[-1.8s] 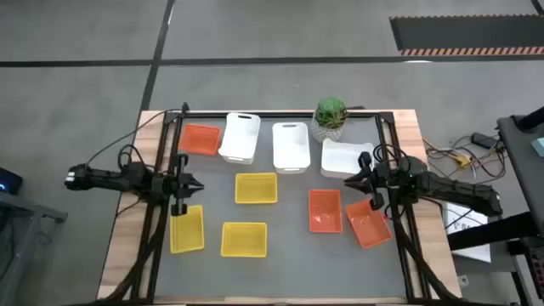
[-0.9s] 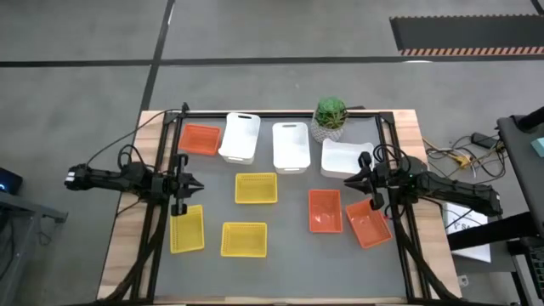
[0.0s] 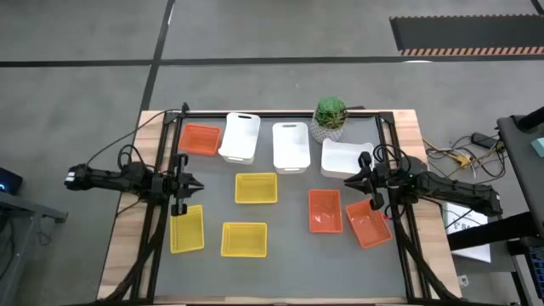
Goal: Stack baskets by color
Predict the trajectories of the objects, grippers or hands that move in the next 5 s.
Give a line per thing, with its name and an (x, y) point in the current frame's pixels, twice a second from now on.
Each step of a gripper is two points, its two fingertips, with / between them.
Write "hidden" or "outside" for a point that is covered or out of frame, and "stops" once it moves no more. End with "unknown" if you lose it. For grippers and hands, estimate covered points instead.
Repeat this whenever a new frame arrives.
robot's left gripper: (205, 189)/(205, 189) (205, 189)/(205, 189) (197, 192)/(197, 193) (177, 205)/(177, 206) (180, 202)/(180, 203) (208, 175)/(207, 176) (226, 177)/(226, 177) (214, 169)/(214, 170) (203, 173)/(202, 173) (193, 174)/(193, 174) (191, 173)/(191, 173)
robot's right gripper: (342, 185)/(342, 184) (342, 185)/(342, 184) (342, 185)/(342, 183) (345, 180)/(344, 179) (346, 168)/(345, 166) (345, 165)/(345, 163) (317, 175)/(316, 173) (285, 196)/(285, 194) (263, 202)/(263, 198) stops

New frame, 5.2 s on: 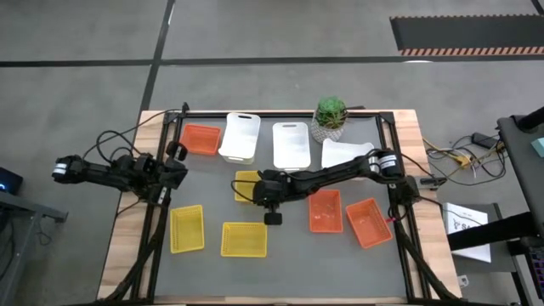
yellow basket: (255, 187) (248, 209) (241, 231) (239, 242) (245, 235) (243, 240) (241, 240) (246, 221) stops
yellow basket: (244, 240) (244, 240) (244, 240) (244, 240) (244, 240) (243, 241) (241, 241) (246, 222) stops
robot's left gripper: (191, 173)/(190, 173) (189, 172)/(189, 172) (187, 171)/(187, 171) (187, 172)/(187, 172) (183, 170)/(183, 171) (181, 169)/(181, 170) (181, 170)/(181, 170) (181, 170)/(181, 170) (182, 170)/(182, 170) (201, 165)/(201, 166) (244, 179)/(244, 179)
robot's right gripper: (260, 200)/(260, 200) (257, 205)/(257, 205) (253, 241)/(253, 241) (247, 258)/(247, 258) (250, 252)/(250, 252) (248, 252)/(249, 248) (242, 260)/(243, 251) (246, 245)/(246, 245) (253, 250)/(253, 250) (269, 244)/(269, 244) (290, 228)/(290, 228)

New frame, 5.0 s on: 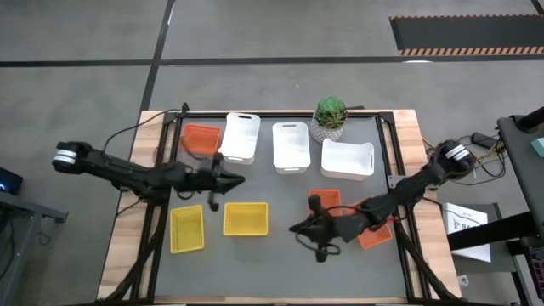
white basket: (291, 148) (291, 148) (291, 148) (291, 148) (291, 148) (291, 148) (291, 143) (284, 138) (258, 133) (247, 122) (244, 123)
robot's left gripper: (244, 179)/(244, 179) (268, 186)/(268, 186) (283, 193)/(282, 199) (304, 173)/(305, 183) (307, 164)/(308, 171) (306, 165)/(306, 169) (306, 166)/(306, 166) (297, 167)/(297, 167) (267, 166)/(267, 166) (256, 147)/(256, 147) (248, 147)/(248, 147)
robot's right gripper: (290, 228)/(290, 228) (315, 202)/(315, 202) (326, 196)/(326, 196) (333, 193)/(333, 193) stops

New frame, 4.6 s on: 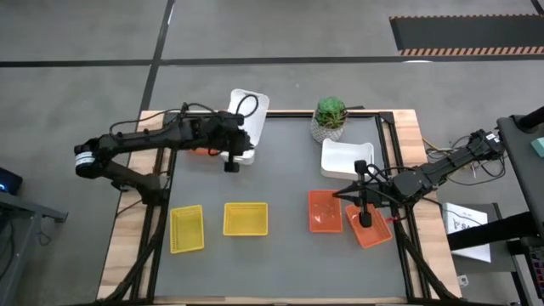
white basket: (246, 120) (244, 123) (241, 127) (242, 130) (241, 135) stops
robot's left gripper: (253, 145)/(253, 145) (248, 147)/(248, 147) (249, 147)/(249, 147) (251, 150)/(251, 150) (250, 148)/(250, 153) (248, 150)/(248, 156) (243, 163)/(244, 169) (210, 151)/(211, 157) (197, 145)/(196, 151) (200, 145)/(199, 150) (201, 147)/(200, 152)

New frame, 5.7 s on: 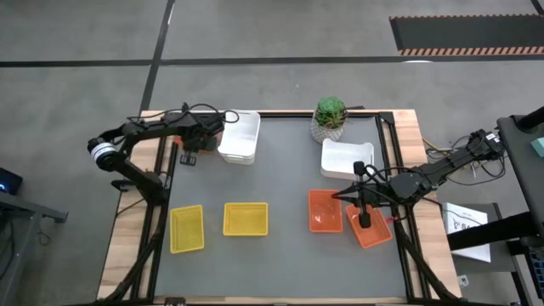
orange basket: (196, 137) (221, 150) (246, 164) (266, 184) (284, 208) (298, 223) (298, 207) (298, 205) (293, 198) (300, 191) (312, 188)
robot's left gripper: (193, 143)/(193, 143) (198, 115)/(198, 115) (237, 154)/(237, 154) (258, 216)/(258, 216) (270, 237)/(270, 237) (279, 224)/(279, 224) (279, 216)/(279, 216) (279, 216)/(279, 216) (281, 204)/(276, 211) (277, 200)/(273, 207) (273, 187)/(273, 193)
robot's right gripper: (332, 197)/(332, 197) (331, 197)/(331, 197) (331, 198)/(331, 195) (323, 220)/(319, 207) (317, 241)/(309, 228) (301, 238)/(294, 224) (293, 223)/(288, 209) (293, 223)/(292, 219) (295, 220)/(295, 220) (301, 217)/(301, 217) (307, 206)/(307, 206)

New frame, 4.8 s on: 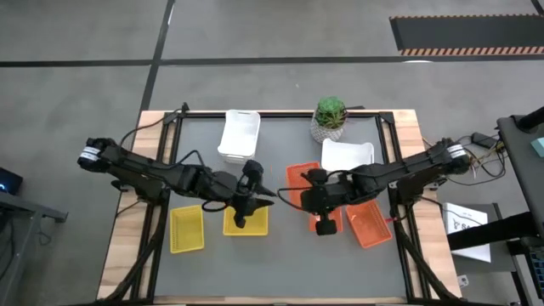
orange basket: (306, 186) (319, 194) (325, 201) (327, 205) stops
robot's left gripper: (276, 196)/(274, 201) (266, 174)/(267, 180) (261, 171)/(263, 178) (261, 171)/(262, 177) (261, 171)/(262, 177) (266, 176)/(267, 182) (274, 190)/(274, 196) (265, 193)/(265, 198) (255, 169)/(256, 175) (237, 147)/(239, 152) (222, 139)/(225, 144)
robot's right gripper: (304, 208)/(304, 208) (311, 219)/(311, 219) (320, 226)/(320, 226) (323, 227)/(323, 227) (323, 229)/(323, 224) (318, 226)/(318, 219) (309, 219)/(310, 217) (327, 183)/(327, 182) (328, 167)/(335, 162) (317, 161)/(325, 157) (315, 161)/(323, 158)

